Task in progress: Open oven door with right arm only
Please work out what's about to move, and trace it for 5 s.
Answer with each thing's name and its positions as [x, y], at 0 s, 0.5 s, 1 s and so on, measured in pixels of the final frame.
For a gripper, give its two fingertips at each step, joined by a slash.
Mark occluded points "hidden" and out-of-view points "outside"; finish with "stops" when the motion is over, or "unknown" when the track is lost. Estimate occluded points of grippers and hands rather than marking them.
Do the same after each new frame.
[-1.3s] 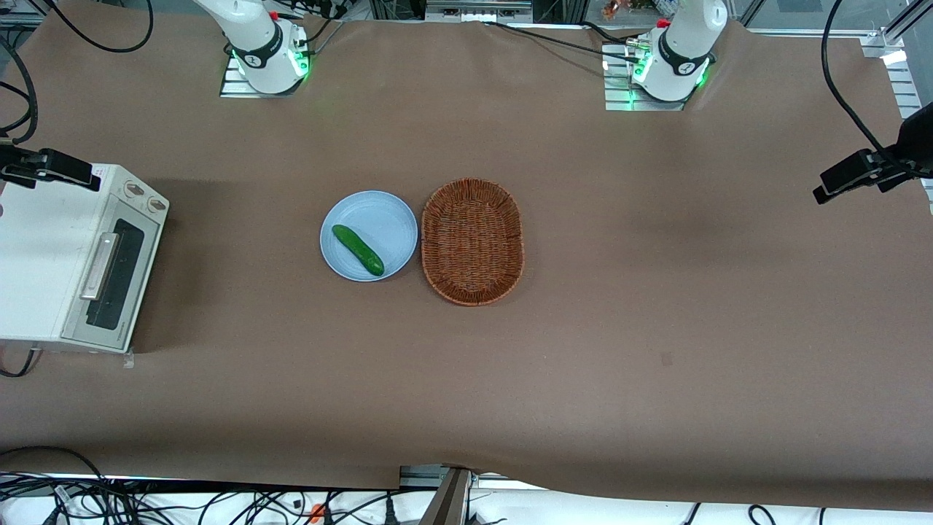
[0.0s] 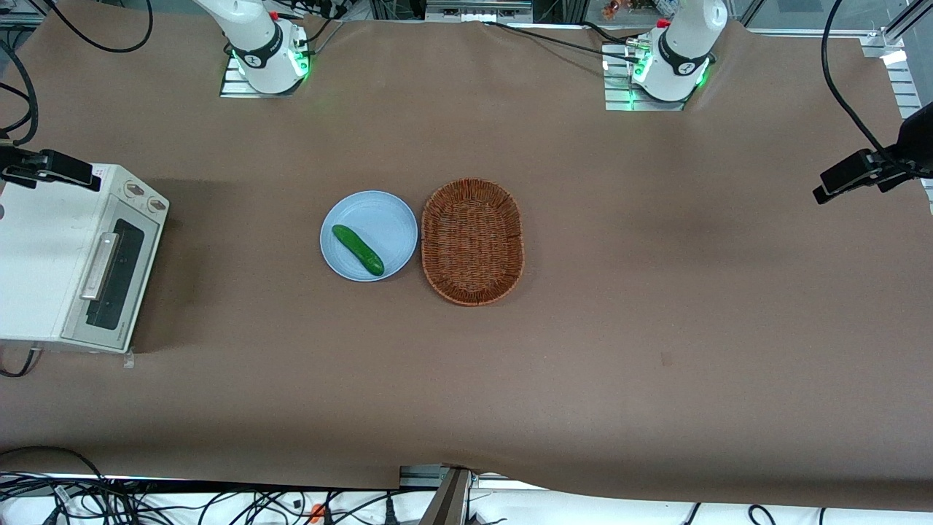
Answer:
gripper: [38, 183]/[96, 185] [40, 184]/[98, 186] [52, 183]/[108, 184] [98, 199]/[148, 199] [144, 212]/[155, 212] [149, 238]/[149, 238] [121, 247]/[121, 247] [105, 248]/[105, 248] [99, 243]/[100, 243] [100, 245]/[100, 245] [113, 248]/[114, 248]

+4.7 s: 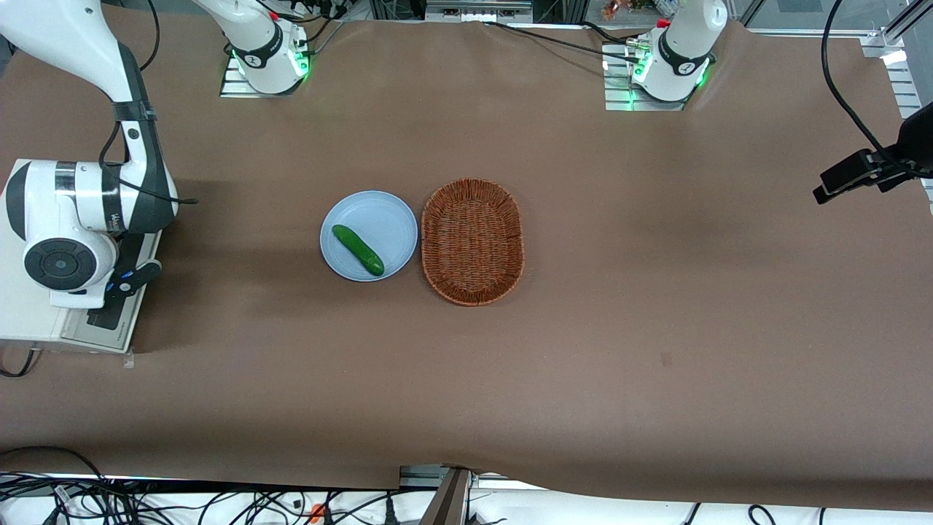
toaster oven door: [115, 276] [121, 274] [128, 274] [141, 275] [161, 279] [173, 285] stops
gripper: [102, 246]/[103, 246] [124, 251]/[124, 251] [140, 256]/[140, 255] [164, 261]/[164, 261] [199, 271]/[199, 271] [218, 278]/[219, 277] [228, 275]/[228, 275] [253, 280]/[253, 279] [222, 286]/[245, 277] [153, 280]/[191, 264] [95, 248]/[143, 240]

